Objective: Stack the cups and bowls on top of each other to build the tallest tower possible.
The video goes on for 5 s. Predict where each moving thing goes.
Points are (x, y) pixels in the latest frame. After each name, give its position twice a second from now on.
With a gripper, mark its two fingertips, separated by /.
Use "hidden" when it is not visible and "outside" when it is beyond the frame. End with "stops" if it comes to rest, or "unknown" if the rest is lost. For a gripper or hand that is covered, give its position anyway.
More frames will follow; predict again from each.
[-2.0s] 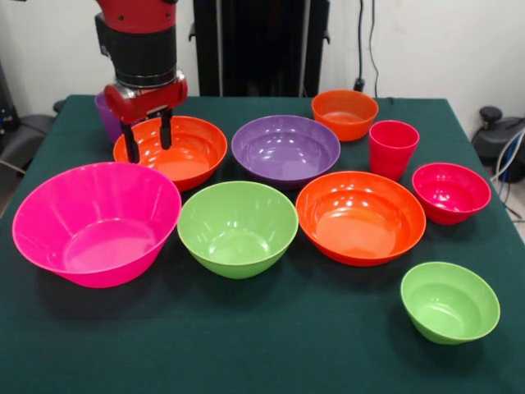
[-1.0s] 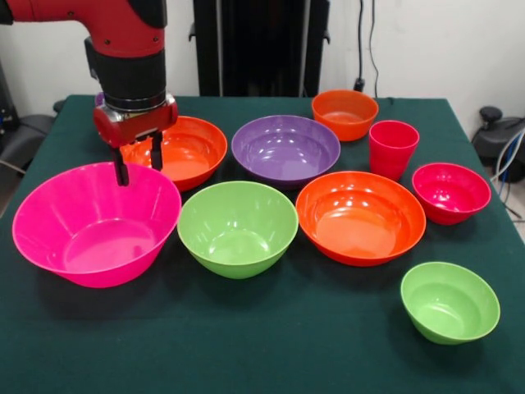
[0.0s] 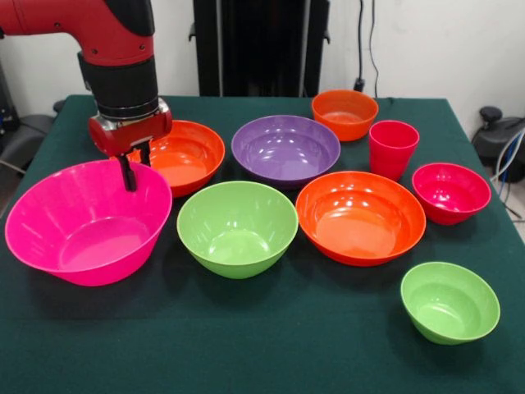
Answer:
large pink bowl: (89, 222) (88, 222) (34, 185) (6, 142) (0, 119) (52, 116) (114, 117) (131, 115) (157, 120) (155, 124) (178, 130)
robot gripper: (132, 190)/(146, 176) (131, 190)/(145, 176) (100, 151)/(115, 148) (62, 103)/(78, 96) (63, 81)/(80, 70) (111, 77)/(125, 64) (160, 76)/(172, 64) (180, 77)/(190, 65) (189, 80)/(198, 67) (197, 85)/(206, 73) (212, 92)/(221, 79)

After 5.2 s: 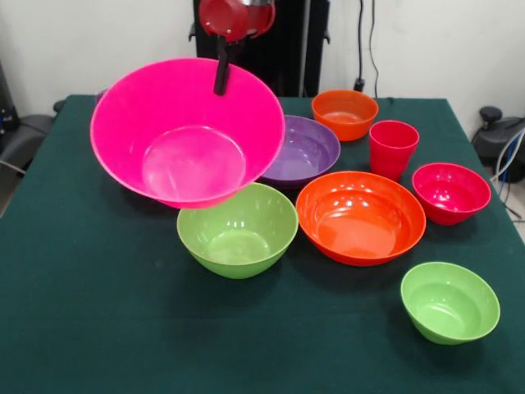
large pink bowl: (188, 132) (231, 137) (239, 146) (222, 155) (210, 156) (211, 157) (214, 158) (217, 165) (238, 196) (233, 200) (233, 200)
robot gripper: (218, 94)/(226, 82) (248, 99)/(256, 87) (264, 110)/(271, 97) (256, 121)/(263, 108) (249, 123)/(257, 111) (248, 124)/(256, 112) (248, 124)/(256, 112) (245, 124)/(256, 113) (233, 125)/(257, 118) (229, 124)/(255, 118) (235, 114)/(263, 108)

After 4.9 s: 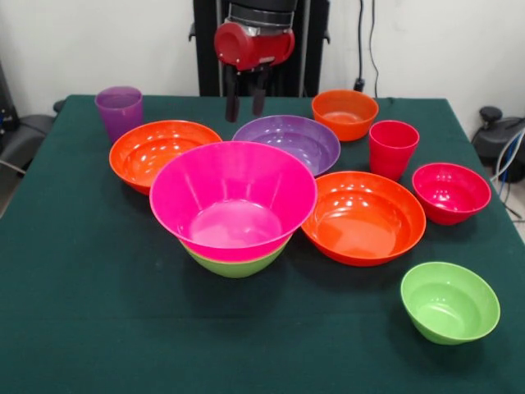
robot gripper: (231, 121)/(257, 115) (271, 82)/(299, 80) (322, 58)/(348, 56) (337, 65)/(361, 61) (334, 86)/(358, 81) (340, 109)/(363, 101) (352, 123)/(374, 115) (357, 127)/(379, 119) (347, 132)/(369, 126) (341, 140)/(364, 133) (350, 141)/(371, 134)

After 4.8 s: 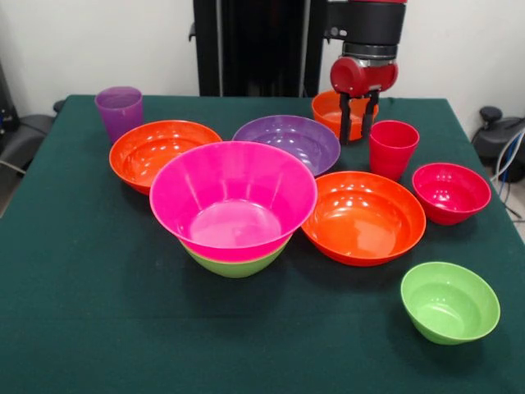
robot gripper: (344, 144)/(366, 136) (359, 135)/(379, 130) (345, 118)/(369, 116) (340, 122)/(364, 120) (341, 129)/(364, 125) (352, 130)/(373, 126) (360, 130)/(382, 126) (362, 130)/(383, 126) (357, 134)/(378, 130) (354, 135)/(375, 131) (358, 141)/(381, 135)

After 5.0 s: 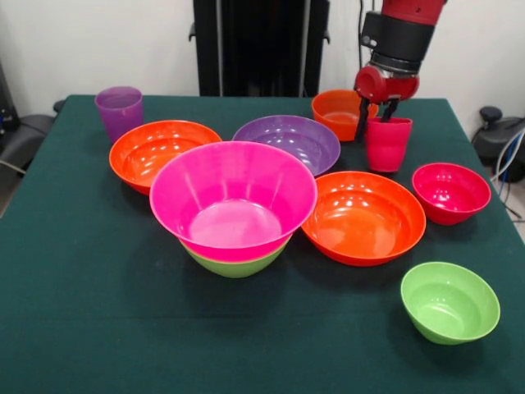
pinkish-red cup: (387, 144) (393, 141) (393, 139) (364, 107) (301, 51) (248, 7) (267, 19) (275, 33) (267, 51) (260, 69) (256, 85)
robot gripper: (358, 141)/(381, 135) (369, 146)/(383, 142) (369, 147)/(380, 143) (333, 114)/(347, 112) (267, 56)/(282, 54) (208, 10)/(225, 8) (230, 27)/(245, 25) (241, 44)/(255, 41) (233, 61)/(247, 58) (227, 80)/(240, 77) (223, 96)/(237, 92)

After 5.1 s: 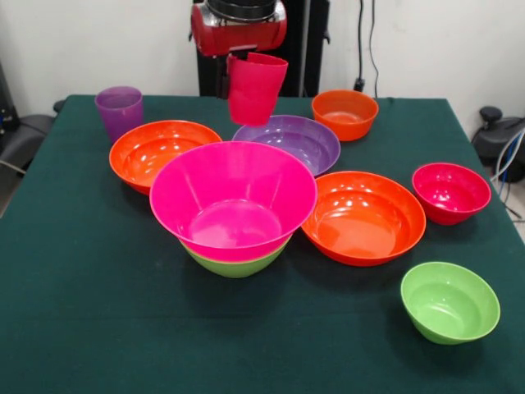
pinkish-red cup: (256, 88) (253, 100) (258, 94) (264, 94) (262, 100) (262, 113) (267, 132) (271, 141) (263, 187) (230, 198) (222, 199)
robot gripper: (222, 98)/(236, 95) (219, 111)/(234, 108) (224, 106)/(239, 103) (229, 108)/(243, 104) (227, 113)/(242, 109) (228, 128)/(243, 123) (234, 148)/(248, 143) (237, 157)/(252, 152) (223, 164)/(260, 153) (219, 165)/(260, 153) (217, 165)/(259, 153)

